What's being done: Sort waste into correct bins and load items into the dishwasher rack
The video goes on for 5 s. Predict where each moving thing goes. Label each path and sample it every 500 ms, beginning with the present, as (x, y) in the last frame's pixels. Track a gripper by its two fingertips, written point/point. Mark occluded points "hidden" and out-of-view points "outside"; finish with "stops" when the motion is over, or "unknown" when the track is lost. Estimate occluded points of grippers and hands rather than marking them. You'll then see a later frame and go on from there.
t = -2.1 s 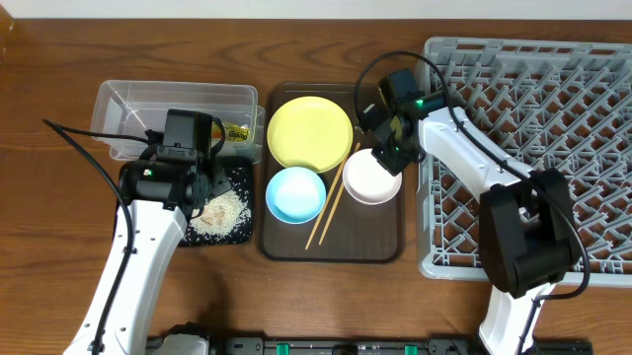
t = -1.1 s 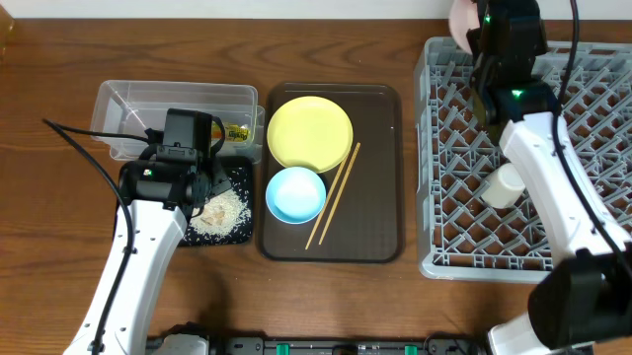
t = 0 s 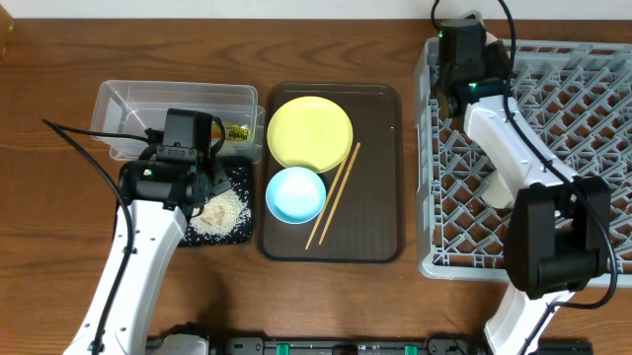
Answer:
pink bowl: (472, 47) (460, 73) (450, 94) stops
light blue bowl: (295, 195) (295, 195) (295, 195) (296, 195) (301, 195) (343, 154) (410, 87) (506, 36) hidden hidden (532, 55)
robot's left gripper: (187, 187)/(213, 174) (187, 187)/(213, 174) (187, 187)/(213, 174) (162, 195)/(187, 180) stops
robot's right gripper: (496, 60)/(496, 60) (473, 97)/(482, 94) (425, 89)/(450, 83) (333, 143)/(353, 132) (318, 185)/(329, 180) (332, 180)/(332, 180) (437, 81)/(437, 81) (569, 23)/(569, 23) (574, 45)/(574, 45) (570, 62)/(570, 62) (559, 77)/(559, 77)

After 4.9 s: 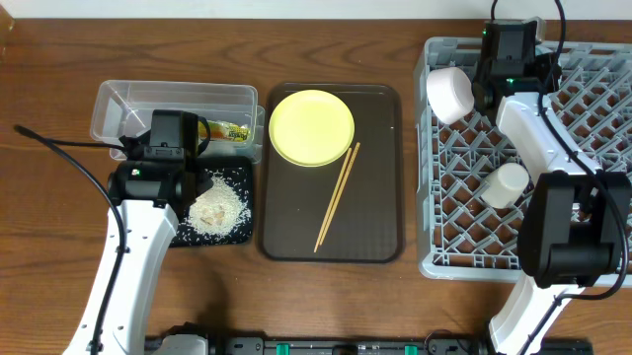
light blue bowl: (531, 55) (534, 52) (537, 49) (537, 55) (531, 65) (509, 84) (503, 91) stops
robot's right gripper: (558, 72)/(558, 72) (559, 59)/(559, 59) (560, 42)/(560, 42) (559, 52)/(559, 52) (549, 65)/(549, 65) (522, 99)/(526, 98) (487, 105)/(516, 103) (383, 121)/(407, 117) (343, 168)/(367, 165) (340, 188)/(362, 188) (345, 194)/(366, 194)

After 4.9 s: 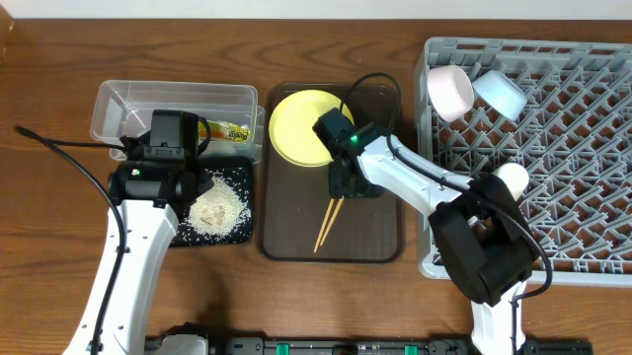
wooden chopstick: (343, 196) (370, 176) (398, 155) (418, 150) (425, 169) (433, 187) stops
wooden chopstick: (333, 200) (333, 200) (333, 200) (333, 200) (333, 200) (333, 200) (333, 200) (339, 200) (372, 188) (416, 153) (440, 173)
robot's right gripper: (343, 191)/(364, 191) (357, 195)/(360, 195) (386, 170)/(386, 170) (438, 141)/(438, 141) (437, 170)/(444, 170) (418, 132)/(438, 132) (346, 165)/(368, 160) (337, 193)/(351, 191) (370, 180)/(370, 180) (424, 137)/(424, 137) (441, 157)/(442, 157)

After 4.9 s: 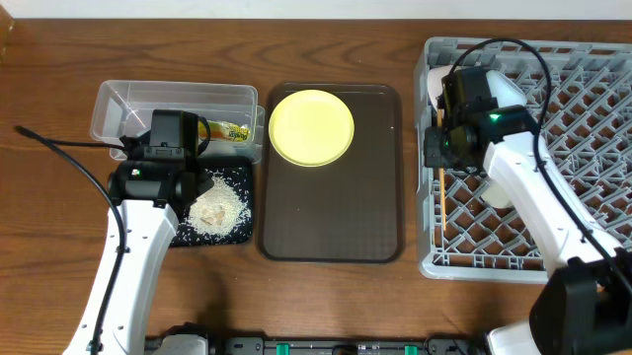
yellow plate: (311, 128) (311, 128) (311, 128) (313, 134) (330, 136) (403, 121) (476, 106) (504, 145) (485, 155) stops
wooden chopstick: (441, 170) (436, 187) stops
robot's left gripper: (163, 194)/(188, 177) (163, 194)/(188, 177) (163, 194)/(188, 177) (163, 194)/(188, 177) (163, 194)/(188, 177) (163, 194)/(188, 177) (163, 194)/(188, 177) (163, 193)/(188, 176) (163, 193)/(188, 176) (175, 181)/(203, 170) (190, 203)/(218, 195)
robot's right gripper: (442, 153)/(442, 153) (435, 158)/(449, 158) (402, 102)/(423, 101) (346, 128)/(364, 125) (356, 142)/(357, 142) (410, 107)/(410, 107) (533, 99)/(533, 99) (554, 122)/(554, 122) (510, 124)/(529, 121) (483, 123)/(526, 130) (487, 145)/(537, 157)

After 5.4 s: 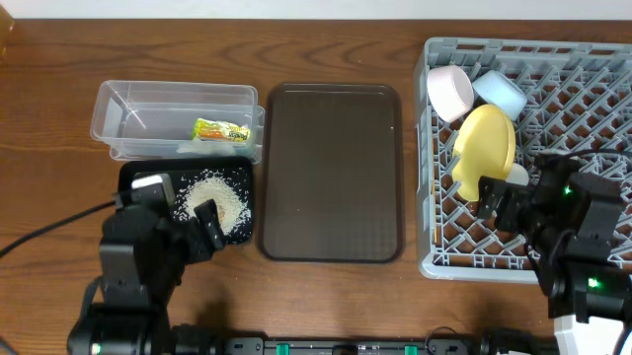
robot's left gripper: (167, 213)/(213, 202) (163, 215)/(212, 203) (163, 215)/(212, 203) (163, 215)/(213, 204) (163, 216)/(213, 204) (163, 216)/(213, 204) (163, 216)/(213, 204) (163, 216)/(214, 204) (163, 207)/(213, 198) (171, 198)/(219, 194) (177, 203)/(225, 201)
robot's right gripper: (483, 179)/(534, 188) (479, 190)/(530, 200) (481, 187)/(533, 196) (462, 178)/(520, 169) (456, 200)/(512, 191) (453, 207)/(507, 198) stops

